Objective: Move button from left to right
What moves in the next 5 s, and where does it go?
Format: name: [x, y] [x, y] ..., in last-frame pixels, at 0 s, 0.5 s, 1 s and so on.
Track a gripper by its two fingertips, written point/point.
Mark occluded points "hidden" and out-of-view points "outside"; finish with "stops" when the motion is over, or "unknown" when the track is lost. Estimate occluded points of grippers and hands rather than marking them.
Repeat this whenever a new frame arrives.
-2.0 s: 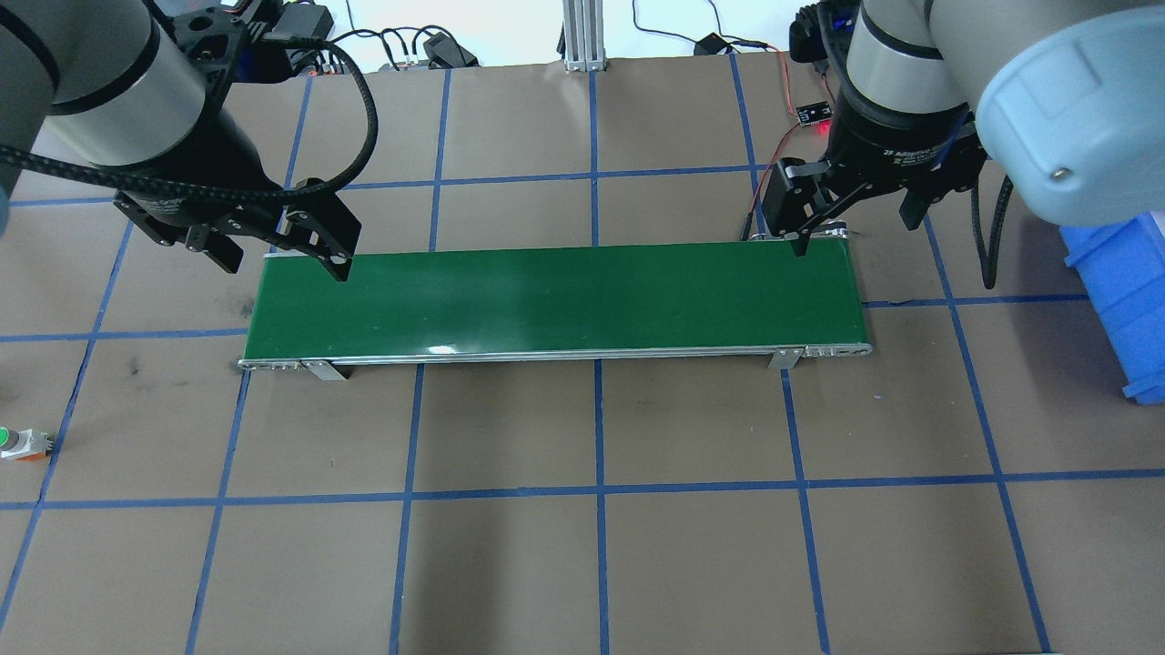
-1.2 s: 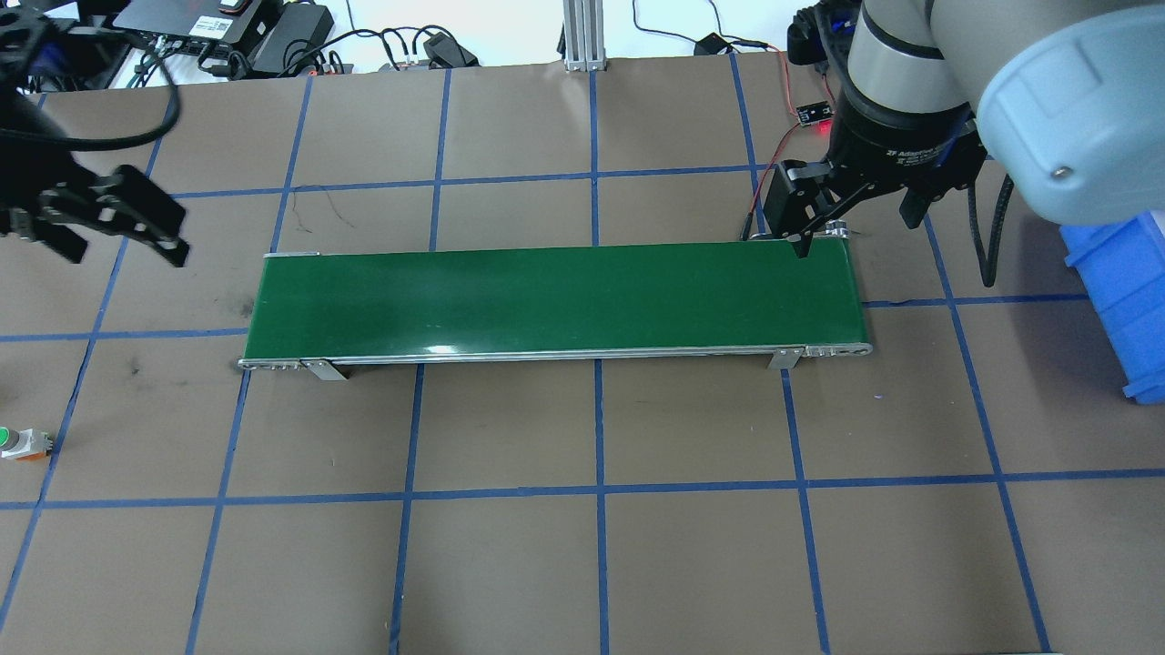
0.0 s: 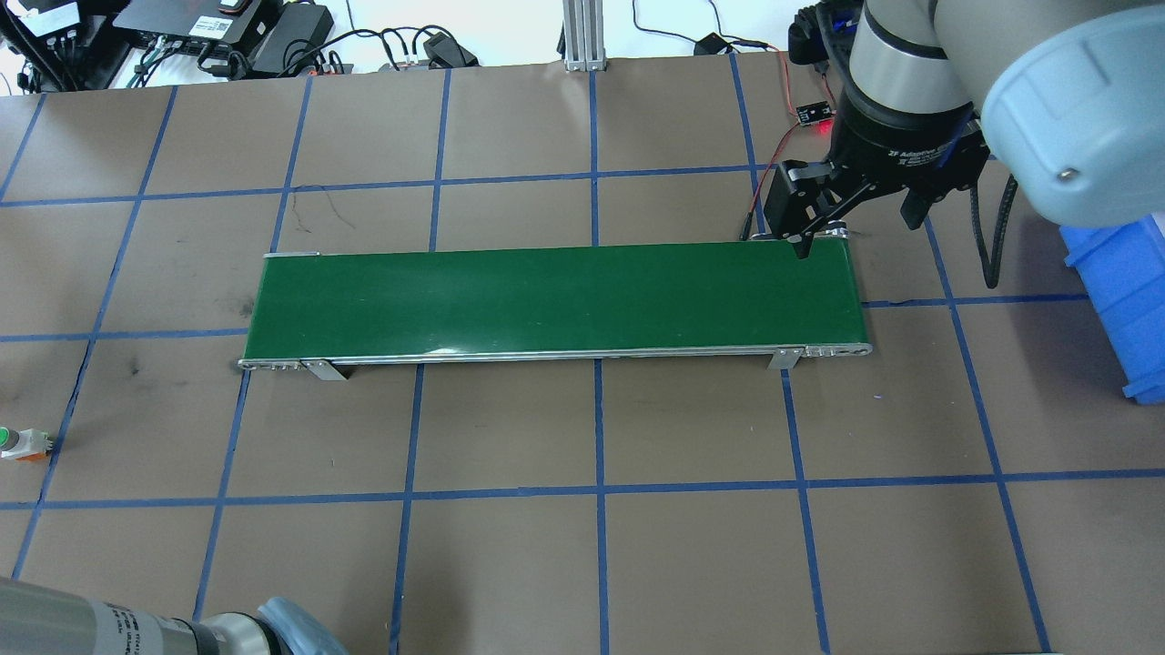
white and orange push button with green cap: [24, 442] [24, 442] [24, 442] [16, 444] [4, 438] [16, 361] [175, 282] [227, 271] [256, 273] [274, 276] [312, 263]
robot's left gripper: outside outside/[22, 434] outside/[50, 452] [27, 458]/[27, 458] [14, 456]/[14, 456] [12, 382]/[12, 382] [191, 298]/[191, 298] [244, 286]/[244, 286] [269, 292]/[270, 292] [241, 291]/[299, 293] [256, 272]/[320, 275]

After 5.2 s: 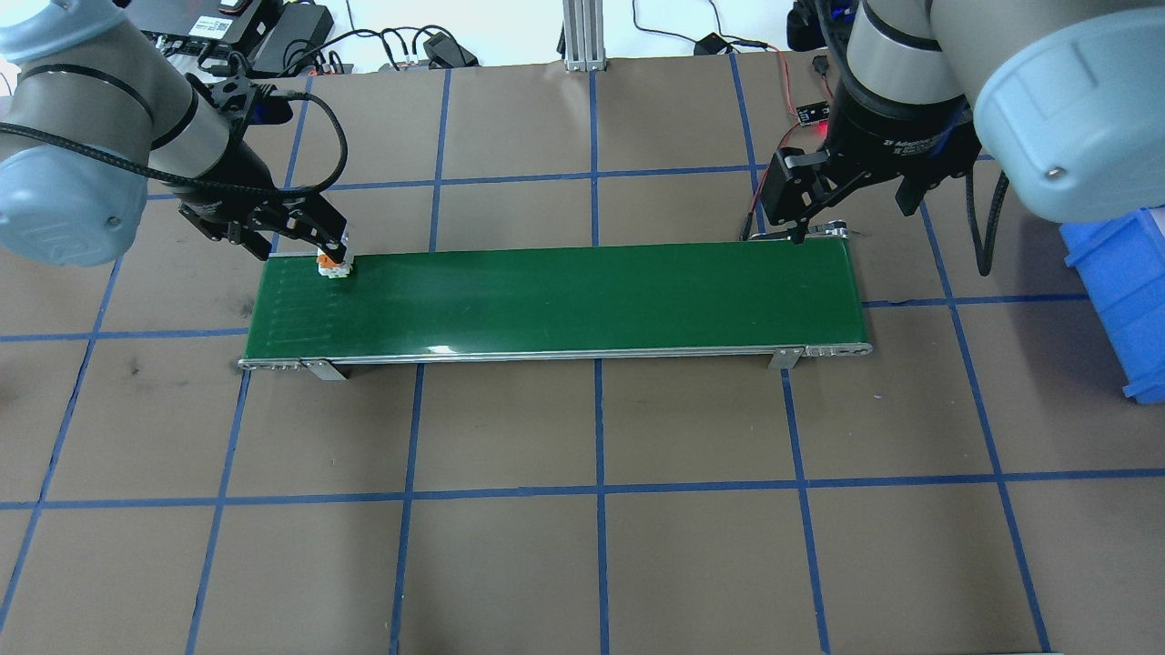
white and orange push button with green cap: [333, 253] [373, 253] [414, 252] [453, 250] [491, 249] [528, 249] [565, 247] [600, 246] [639, 244] [679, 244] [782, 220]
robot's left gripper: [270, 256]/[339, 259] [223, 239]/[306, 244] [145, 197]/[245, 196] [121, 189]/[226, 188] [115, 190]/[221, 190] [49, 186]/[167, 198] [133, 186]/[238, 182] [152, 197]/[256, 186] [156, 202]/[259, 191] [159, 213]/[261, 202] [159, 219]/[261, 208]
robot's right gripper: [797, 236]/[900, 210] [791, 220]/[895, 196] [782, 189]/[884, 165] [738, 152]/[830, 135] [680, 182]/[754, 174] [667, 222]/[737, 219] [658, 232]/[727, 237] [642, 223]/[710, 235] [616, 232]/[680, 245] [665, 261]/[665, 261] [757, 247]/[757, 247]

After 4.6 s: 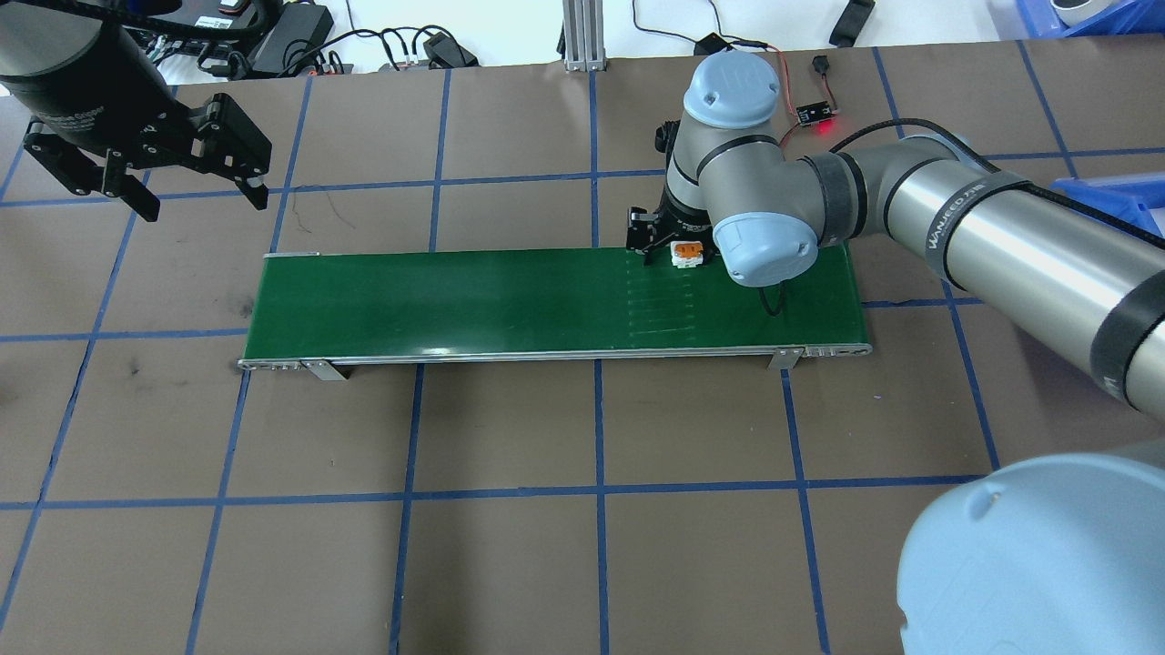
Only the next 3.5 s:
white and orange push button with green cap: [686, 244] [803, 215] [1073, 191] hidden hidden hidden hidden hidden
robot's right gripper: [676, 264]/[676, 264] [795, 237]/[795, 237] [1085, 206]/[1085, 206] outside outside outside outside [1044, 156]/[1128, 119]

